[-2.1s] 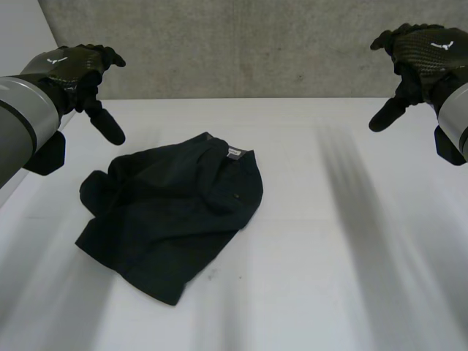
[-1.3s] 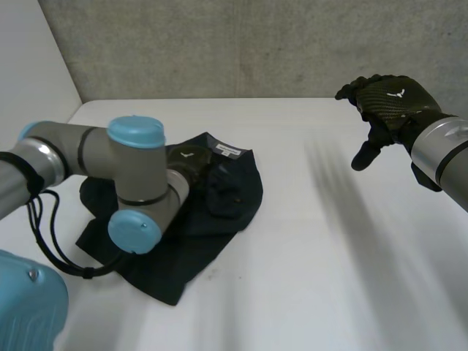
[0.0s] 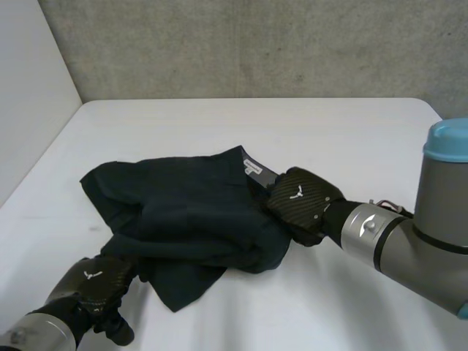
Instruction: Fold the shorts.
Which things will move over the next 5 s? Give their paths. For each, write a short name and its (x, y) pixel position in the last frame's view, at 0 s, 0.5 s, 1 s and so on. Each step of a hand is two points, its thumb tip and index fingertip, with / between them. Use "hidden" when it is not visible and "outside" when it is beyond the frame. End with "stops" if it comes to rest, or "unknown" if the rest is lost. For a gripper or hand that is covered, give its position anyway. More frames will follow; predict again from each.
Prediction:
dark shorts: (194, 216) (188, 214) (192, 212) (200, 190) (222, 176) (255, 179) (241, 18) (250, 157) (249, 205) (252, 243) (252, 250)
left gloved robot hand: (127, 339)/(145, 276) (145, 267)/(156, 231) (158, 242)/(167, 216) (154, 190)/(163, 167) (137, 136)/(146, 116) (129, 158)/(137, 143) outside (156, 192)/(164, 174) (132, 253)/(145, 233) (149, 216)/(174, 164) (177, 194)/(196, 155)
right gloved robot hand: (285, 227)/(265, 205) (280, 207)/(262, 183) (285, 192)/(270, 170) (301, 173)/(287, 152) (330, 146)/(316, 128) (358, 135)/(344, 119) outside (318, 189)/(306, 170) (333, 254)/(315, 232) (350, 286)/(329, 265) (350, 288)/(327, 268)

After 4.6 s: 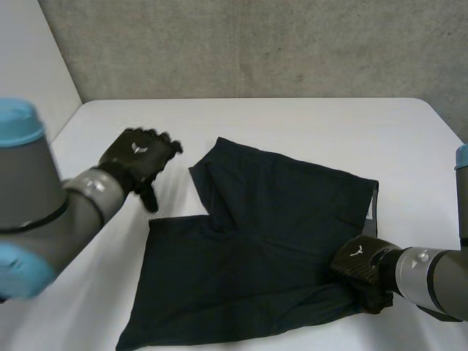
dark shorts: (252, 250) (252, 250) (248, 250) (243, 250) (238, 249) stops
left gloved robot hand: (152, 209)/(180, 150) (184, 191)/(201, 156) (179, 190)/(192, 163) (166, 193)/(176, 171) (152, 197)/(160, 179) (158, 194)/(167, 175) (164, 191)/(175, 172) (170, 186)/(182, 168) (158, 168)/(167, 154) (145, 168)/(150, 153) (146, 175)/(152, 159)

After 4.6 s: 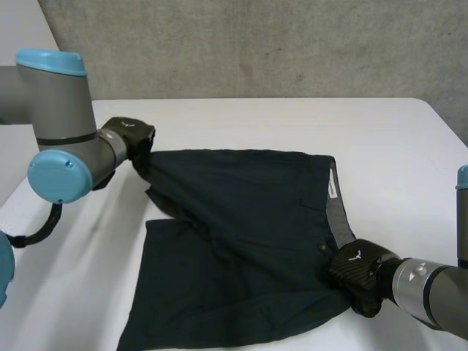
dark shorts: (237, 248) (237, 249) (238, 250) (238, 251) (238, 251) (238, 251) (238, 251) (238, 252) (234, 255) stops
left gloved robot hand: (143, 170)/(148, 154) (146, 176)/(153, 160) (150, 183)/(158, 167) (156, 189)/(167, 171) (175, 189)/(187, 167) (177, 192)/(189, 171) (175, 196)/(186, 176) (169, 200)/(179, 182) (149, 207)/(157, 187) (143, 204)/(153, 187) (141, 199)/(154, 174)
right gloved robot hand: (349, 295)/(328, 273) (349, 297)/(328, 274) (349, 298)/(328, 276) (349, 299)/(327, 277) stops

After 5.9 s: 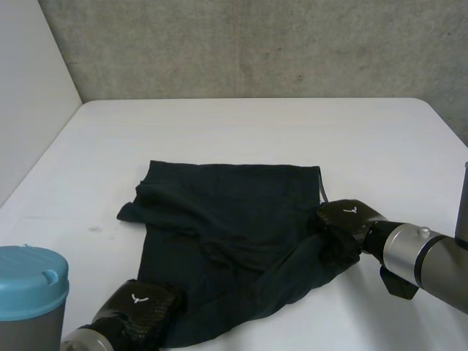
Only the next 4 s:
dark shorts: (223, 241) (229, 234) (234, 227) (239, 216) (243, 197) (241, 190) (235, 191) (229, 191) (243, 192)
left gloved robot hand: (164, 338)/(180, 311) (164, 304)/(179, 278) (164, 271)/(178, 246) (166, 229)/(180, 200) (171, 174)/(187, 134) (162, 170)/(177, 133) (145, 199)/(155, 173) (129, 197)/(143, 168) (120, 198)/(136, 155)
right gloved robot hand: (329, 252)/(314, 224) (332, 242)/(317, 215) (335, 231)/(319, 206) (337, 209)/(321, 178) (337, 169)/(322, 122) (334, 176)/(322, 126) (329, 214)/(321, 170) (322, 229)/(313, 191) (343, 214)/(333, 185)

